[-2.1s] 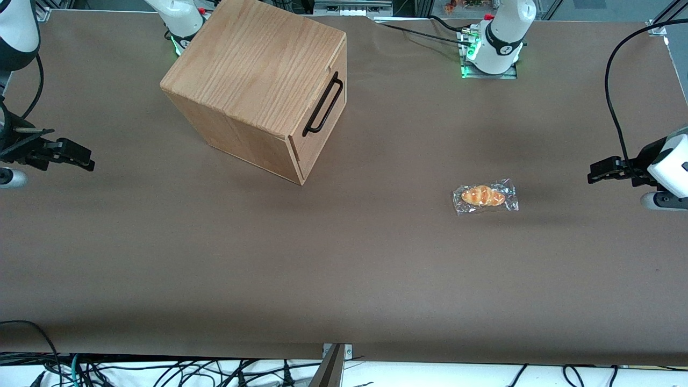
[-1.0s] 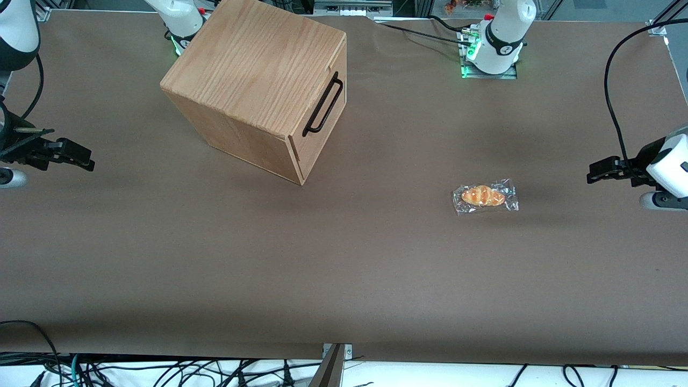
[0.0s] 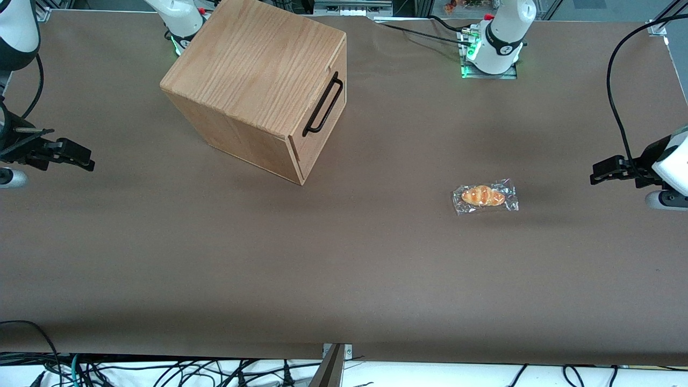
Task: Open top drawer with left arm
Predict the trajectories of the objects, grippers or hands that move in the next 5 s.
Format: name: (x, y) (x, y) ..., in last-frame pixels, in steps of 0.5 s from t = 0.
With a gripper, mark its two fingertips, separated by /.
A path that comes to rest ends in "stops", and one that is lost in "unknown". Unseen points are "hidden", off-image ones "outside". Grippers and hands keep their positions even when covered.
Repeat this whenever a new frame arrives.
gripper: (594, 180)/(636, 183) (589, 181)/(631, 184) (543, 172)/(583, 182) (484, 156)/(521, 173) (436, 142)/(470, 158) (409, 130)/(443, 146) (373, 117)/(406, 131) (349, 114)/(381, 128) (345, 114)/(377, 128) (337, 112)/(369, 126) (334, 112)/(365, 126)

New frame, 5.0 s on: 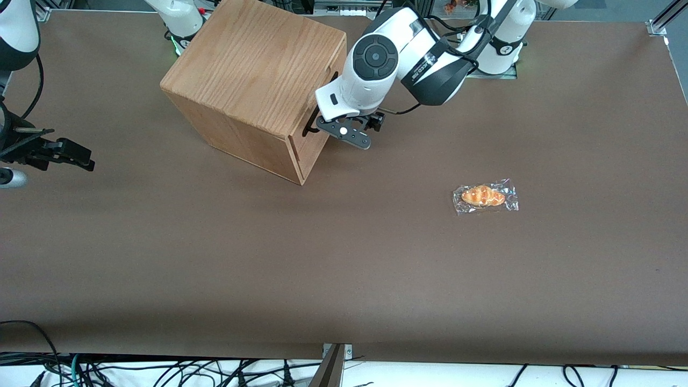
wooden top drawer with black handle: (279, 88) (279, 88) (279, 88) (280, 89) (282, 89) (283, 90) (287, 91) (291, 93) (296, 95) (298, 96) (301, 98)
gripper: (334, 112)/(365, 126) (326, 106)/(356, 121) (326, 105)/(355, 119) (325, 105)/(353, 119) (326, 106)/(354, 120) (330, 110)/(359, 123) (333, 113)/(362, 126) (337, 118)/(367, 130) (342, 121)/(373, 133) stops

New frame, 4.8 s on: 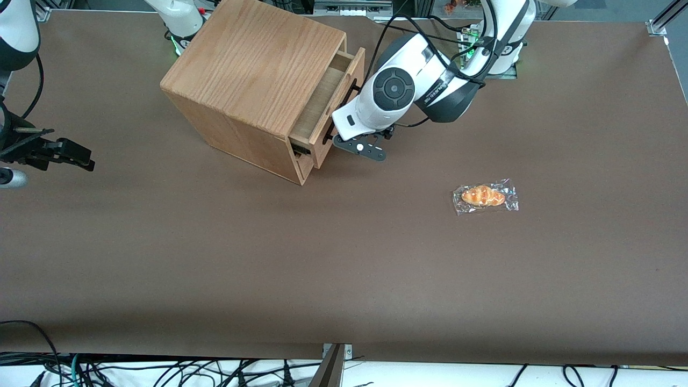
wooden top drawer with black handle: (299, 97) (304, 99) (307, 100) (312, 102) (318, 105) (320, 105) (321, 106) (325, 108) (331, 111) (337, 113) (338, 114)
gripper: (345, 122)/(375, 133) (350, 127)/(381, 137) (353, 127)/(383, 138) (355, 129)/(386, 139) (362, 133)/(393, 142) (364, 135)/(394, 143) (366, 134)/(397, 144) (368, 135)/(399, 144) (379, 139)/(411, 148) stops

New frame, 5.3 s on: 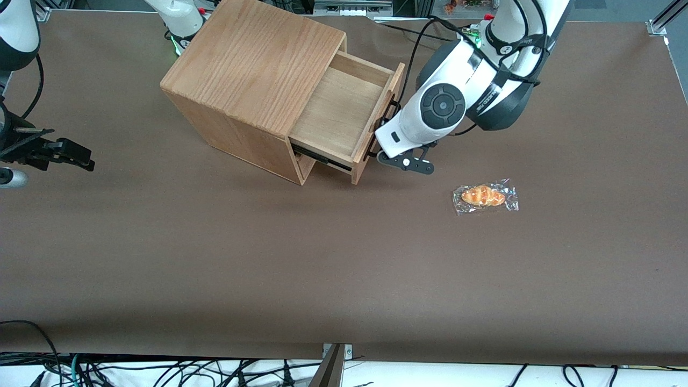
gripper: (385, 133)/(417, 141) (390, 125)/(423, 134) (428, 142)/(463, 146) (460, 150)/(497, 151) (516, 169)/(553, 162) (554, 182)/(591, 173) (579, 183)/(618, 177) (593, 181)/(634, 176) (597, 182)/(638, 177) (596, 180)/(637, 175) (593, 173)/(633, 169)

